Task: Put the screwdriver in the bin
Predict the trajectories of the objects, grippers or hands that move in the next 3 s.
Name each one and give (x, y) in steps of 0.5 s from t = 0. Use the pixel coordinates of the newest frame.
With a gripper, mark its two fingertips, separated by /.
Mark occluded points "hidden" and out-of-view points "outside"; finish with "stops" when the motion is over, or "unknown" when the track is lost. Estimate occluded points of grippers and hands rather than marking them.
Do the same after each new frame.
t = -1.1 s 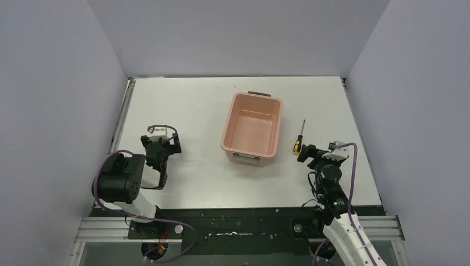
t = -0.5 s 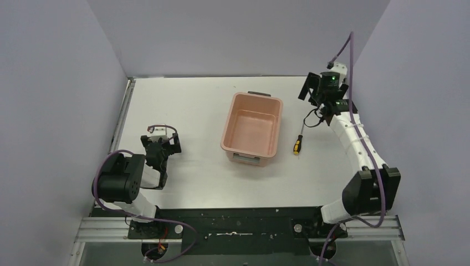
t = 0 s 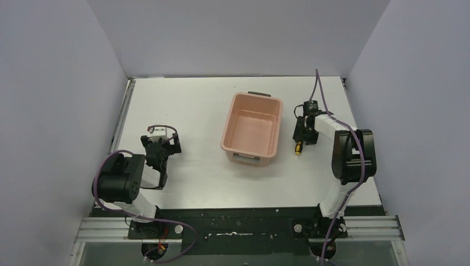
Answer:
yellow and black screwdriver: (300, 138) (295, 125) (253, 106) (256, 138) stops
right gripper: (295, 140)/(311, 143) (292, 128)/(299, 129) (251, 113)/(257, 113) (252, 141)/(261, 141) (255, 128)/(277, 129) (279, 124)/(308, 127) (301, 146)/(331, 150)

